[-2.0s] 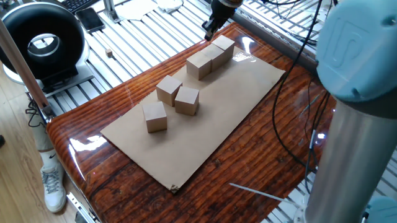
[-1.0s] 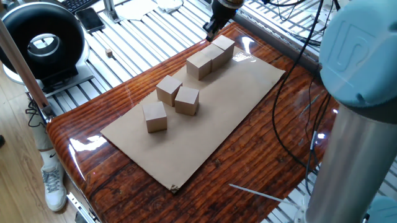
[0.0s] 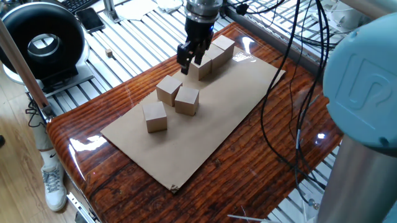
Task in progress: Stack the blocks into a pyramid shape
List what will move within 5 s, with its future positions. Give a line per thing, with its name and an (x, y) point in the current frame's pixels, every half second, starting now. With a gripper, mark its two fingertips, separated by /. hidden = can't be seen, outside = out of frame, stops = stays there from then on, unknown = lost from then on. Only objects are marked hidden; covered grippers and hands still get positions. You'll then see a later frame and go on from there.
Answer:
gripper: (182, 74)/(195, 66) (173, 81)/(186, 73) (173, 81)/(182, 72) (166, 87)/(175, 75) (172, 92)/(179, 80) (179, 93)/(185, 78) (184, 98)/(190, 82) (185, 103)/(192, 88) (182, 105)/(190, 90) (179, 103)/(187, 88) (179, 100)/(186, 87)

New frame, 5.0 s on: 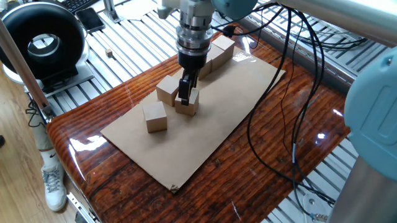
wooden cube block: (187, 101) (187, 101) (187, 96) (187, 96) (182, 56) (182, 51) (193, 45) (221, 31) stops
gripper: (179, 100)/(185, 88) (179, 99)/(184, 91) (183, 80)/(185, 77) (181, 57)/(181, 56) (177, 52)/(177, 52) (181, 46)/(181, 46) (204, 34)/(204, 34) (216, 29)/(216, 29) (216, 28)/(216, 28) (211, 30)/(211, 30) (212, 34)/(212, 34)

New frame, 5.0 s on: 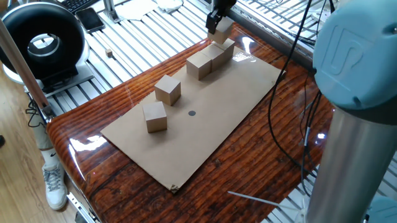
wooden cube block: (220, 30) (220, 30) (220, 34) (220, 38) stops
gripper: (212, 29)/(212, 29) (211, 33)/(211, 33) (214, 36)/(214, 36) (213, 39)/(219, 34) (211, 41)/(220, 33) (208, 41)/(221, 30) (209, 41)/(221, 30) (211, 39)/(223, 27) (211, 37)/(222, 27) (195, 43)/(201, 40) (164, 63)/(184, 56)

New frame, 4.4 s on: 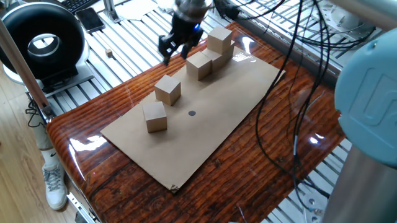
wooden cube block: (167, 90) (167, 90) (167, 90) (167, 90) (167, 90) (168, 89) (169, 89) (169, 89) (193, 55) (199, 47) (199, 47)
gripper: (164, 62)/(184, 56) (157, 78)/(175, 69) (161, 86)/(177, 74) (163, 90)/(176, 78) (163, 90)/(173, 81) (172, 81)/(173, 80) (184, 58)/(184, 58) (197, 45)/(198, 45) (201, 43)/(201, 43) stops

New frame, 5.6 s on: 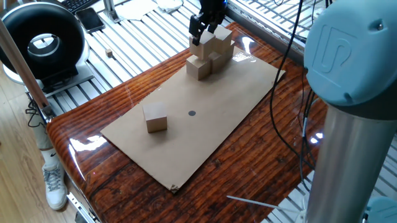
gripper: (202, 41)/(202, 41) (203, 41)/(203, 40) (204, 41)/(206, 40) (200, 43)/(209, 38) (199, 43)/(210, 37) (198, 42)/(213, 34) (199, 41)/(214, 32) (207, 41)/(209, 40) (205, 44)/(205, 44) (195, 44)/(195, 44) (191, 44)/(191, 44)

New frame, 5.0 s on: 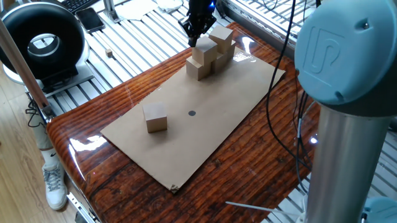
gripper: (191, 45)/(191, 45) (191, 46)/(191, 45) (192, 46)/(192, 46) (187, 47)/(187, 47) (190, 51)/(190, 51) (218, 47)/(218, 46) (238, 34)/(238, 33) (242, 27)/(242, 27) (237, 28)/(237, 27) (231, 32)/(232, 31) (229, 35)/(230, 35)

